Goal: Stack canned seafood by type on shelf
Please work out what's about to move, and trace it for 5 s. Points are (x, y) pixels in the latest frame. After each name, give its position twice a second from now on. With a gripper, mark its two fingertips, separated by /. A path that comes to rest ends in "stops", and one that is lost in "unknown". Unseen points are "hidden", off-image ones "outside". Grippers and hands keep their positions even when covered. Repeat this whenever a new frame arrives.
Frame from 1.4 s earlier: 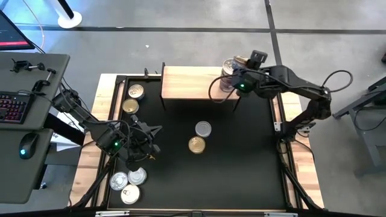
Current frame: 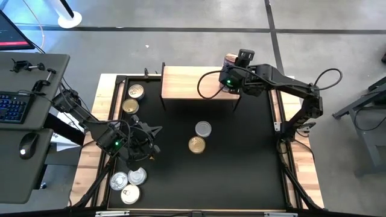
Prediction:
left gripper: (163, 127)/(162, 128) (163, 127)/(162, 128) (163, 127)/(162, 128) (163, 128)/(162, 129) (163, 133)/(162, 135) (163, 139)/(162, 141) (175, 149)/(174, 151) (153, 154)/(151, 156) (151, 117)/(149, 119) (145, 96)/(141, 101) (148, 96)/(139, 101)
right gripper: (238, 58)/(225, 68) (238, 59)/(225, 68) (239, 59)/(225, 68) (239, 61)/(224, 70) (237, 65)/(222, 77) (235, 70)/(221, 83) (220, 115)/(215, 130) (220, 133)/(218, 151) (220, 139)/(218, 155) stops

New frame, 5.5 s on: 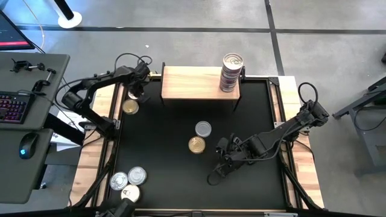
pink-labelled seafood can: (136, 93) (142, 104) (139, 113) (139, 115) (139, 115) (140, 116) (140, 115) (150, 126) (171, 149) (189, 165) (194, 168)
gold-lidded can: (130, 107) (129, 112) (127, 127) (127, 130) stops
left gripper: (150, 97)/(140, 104) (154, 101)/(144, 109) (154, 109)/(143, 118) (154, 113)/(143, 121) (153, 110)/(143, 121) (148, 110)/(142, 124) (148, 112)/(141, 124) (158, 121)/(150, 135) (175, 141)/(167, 157) (189, 156)/(182, 172) (192, 159)/(187, 175)
right gripper: (219, 141)/(218, 158) (218, 142)/(218, 159) (218, 142)/(218, 159) (218, 142)/(218, 159) (218, 142)/(218, 159) (217, 140)/(217, 157) (216, 139)/(216, 156) (223, 144)/(222, 160) (234, 153)/(231, 169) (231, 156)/(229, 172) (215, 155)/(214, 170)

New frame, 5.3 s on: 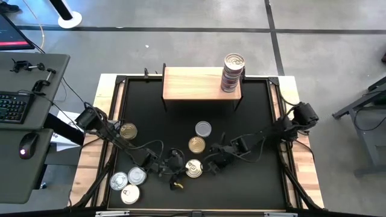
pink-labelled seafood can: (194, 168) (195, 168) (193, 166) (191, 164) (190, 163) (190, 161) (190, 157) (190, 152) (190, 147) (203, 103) (226, 62)
left gripper: (192, 160)/(187, 175) (192, 160)/(188, 175) (191, 158)/(187, 173) (190, 155)/(187, 172) (181, 163)/(178, 174) (171, 173)/(168, 177) (166, 169)/(164, 172) (162, 161)/(160, 164) (158, 154)/(157, 156) (164, 141)/(163, 143) (180, 139)/(179, 141)
right gripper: (206, 156)/(206, 172) (199, 158)/(201, 173) (195, 157)/(198, 173) (192, 156)/(194, 172) (190, 154)/(192, 171) (187, 153)/(190, 169) (187, 149)/(189, 165) (187, 145)/(188, 160) (187, 140)/(187, 156) (205, 97)/(199, 111) (231, 57)/(220, 69)

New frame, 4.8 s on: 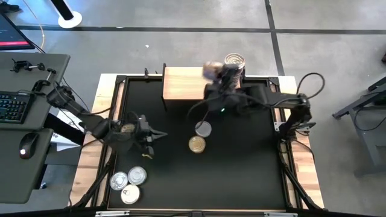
pink-labelled seafood can: (213, 71) (234, 56) (237, 54) (236, 54) stops
left gripper: (168, 133)/(168, 135) (188, 142)/(187, 144) (192, 141)/(191, 142) (192, 142)/(192, 144) (192, 144)/(191, 145) (192, 144)/(191, 146) (191, 144)/(190, 146) (187, 143)/(187, 144) (186, 144)/(185, 146) (185, 146)/(184, 148) (184, 148)/(183, 150)
right gripper: (218, 65)/(207, 78) (238, 52)/(227, 63) (241, 49)/(231, 61) (241, 50)/(230, 61) (240, 51)/(229, 62) (241, 52)/(229, 63) (242, 52)/(227, 64) (241, 54)/(226, 66) (230, 77)/(218, 90) (215, 104)/(208, 119) (201, 131)/(197, 148)

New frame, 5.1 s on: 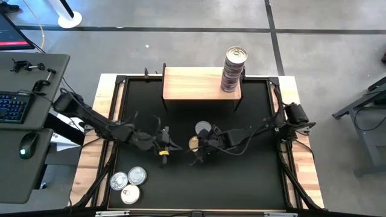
gold can with green label: (197, 145) (197, 155) (197, 164) (196, 173) (195, 173) (191, 172) (185, 166) (181, 160) (178, 156) (178, 154) (195, 146)
left gripper: (183, 148)/(183, 150) (187, 157)/(187, 159) (192, 166)/(191, 169) (195, 173)/(193, 176) (193, 169)/(192, 178) (189, 164)/(189, 178) (179, 162)/(181, 176) (167, 159)/(166, 167) (160, 152)/(158, 153) (161, 151)/(160, 153) (165, 149)/(164, 151)
right gripper: (198, 137)/(195, 154) (201, 148)/(200, 162) (205, 160)/(204, 171) (207, 169)/(207, 178) (204, 167)/(204, 180) (199, 164)/(199, 180) (189, 157)/(189, 175) (181, 152)/(181, 168) (179, 148)/(178, 164) (178, 146)/(177, 162) (196, 138)/(194, 154)

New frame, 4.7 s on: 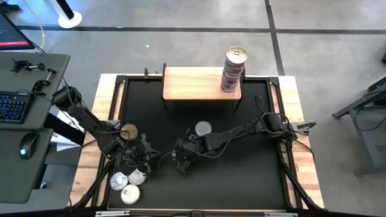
gold can with green label: (178, 154) (207, 140) (206, 110) (207, 91) (210, 90) (211, 90) stops
left gripper: (162, 152)/(160, 154) (167, 148)/(166, 149) (172, 141)/(171, 142) (174, 137)/(174, 138) (173, 138)/(173, 140) (172, 139)/(171, 141) stops
right gripper: (178, 146)/(177, 162) (207, 133)/(204, 148) (210, 103)/(203, 117) (213, 85)/(204, 98) (215, 84)/(206, 98) (216, 83)/(207, 97) (217, 82)/(209, 96) (220, 84)/(208, 100) (217, 100)/(208, 113) (212, 97)/(206, 106) (211, 93)/(204, 101)

